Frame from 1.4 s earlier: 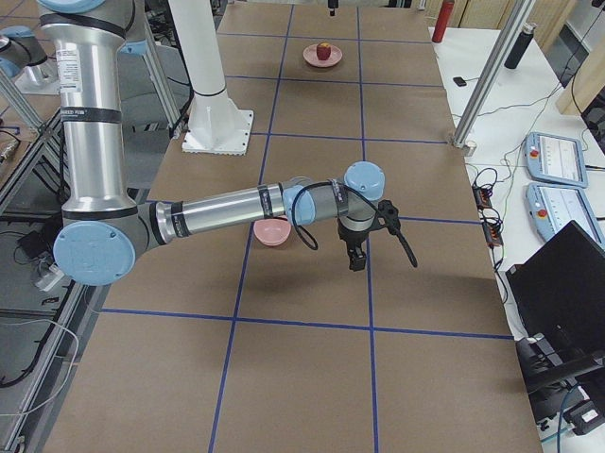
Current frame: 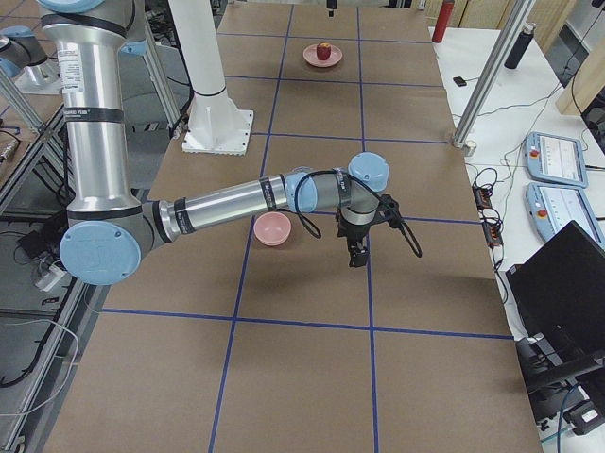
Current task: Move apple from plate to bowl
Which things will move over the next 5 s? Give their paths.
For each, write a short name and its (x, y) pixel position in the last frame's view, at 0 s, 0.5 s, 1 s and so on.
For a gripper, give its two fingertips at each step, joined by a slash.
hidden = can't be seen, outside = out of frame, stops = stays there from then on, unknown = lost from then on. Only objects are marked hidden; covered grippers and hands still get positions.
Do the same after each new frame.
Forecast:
pink bowl: (272, 229) (272, 229) (272, 229) (272, 229) (272, 229) (273, 229) (280, 220) (288, 212) (296, 203) (341, 144) (353, 134)
robot's right gripper: (341, 237)/(352, 264) (340, 235)/(351, 261) (337, 231)/(349, 257) (309, 222)/(321, 246) (286, 220)/(295, 244) (276, 228)/(284, 250) (273, 233)/(279, 250) (275, 242)/(275, 243) (298, 213)/(298, 214) (340, 153)/(340, 154) (354, 136)/(354, 136)

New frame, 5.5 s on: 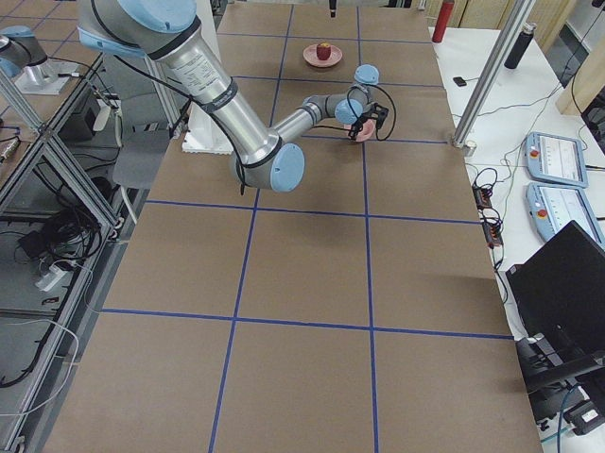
red apple: (323, 51) (323, 51) (323, 51) (323, 51) (323, 51) (323, 51) (324, 52) (330, 61) (339, 75) (352, 102) (359, 118)
robot's left gripper: (334, 9)/(333, 16) (334, 9)/(333, 16) (331, 20)/(330, 29) (326, 31)/(324, 40) (324, 40)/(323, 49) (323, 44)/(321, 53) (323, 47)/(322, 54) (327, 46)/(326, 54) (335, 63)/(337, 72) (351, 97)/(355, 109) (356, 112)/(360, 124)
robot's right gripper: (353, 138)/(353, 139) (353, 137)/(352, 140) (358, 126)/(351, 142) (354, 139)/(347, 158) (352, 141)/(345, 161) (354, 142)/(347, 161) (355, 159)/(349, 181) (342, 196)/(340, 222) (335, 217)/(335, 244) (333, 221)/(333, 248) (330, 219)/(330, 246)

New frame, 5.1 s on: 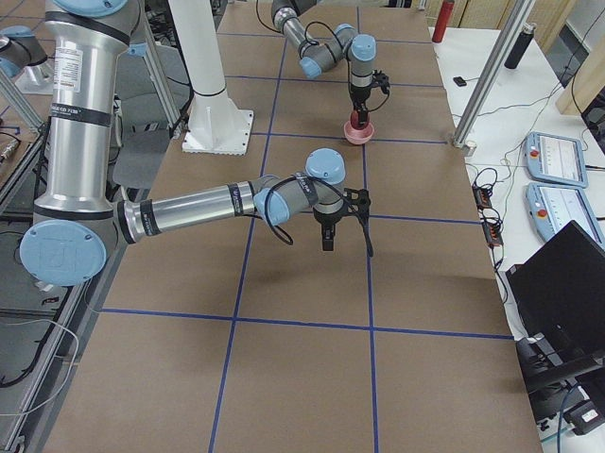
robot's left gripper: (356, 113)/(360, 125) (354, 116)/(358, 129) (354, 118)/(358, 131) (354, 116)/(359, 131) (352, 87)/(353, 100) (349, 30)/(344, 41) outside/(342, 8) outside/(339, 3) stops
robot's right gripper: (330, 219)/(329, 246) (329, 222)/(328, 249) (329, 223)/(327, 250) (329, 224)/(327, 251) (333, 229)/(332, 257) (339, 231)/(338, 259) (340, 231)/(339, 259) (342, 227)/(341, 256) (342, 233)/(342, 263) (339, 238)/(340, 268) (338, 239)/(339, 269)

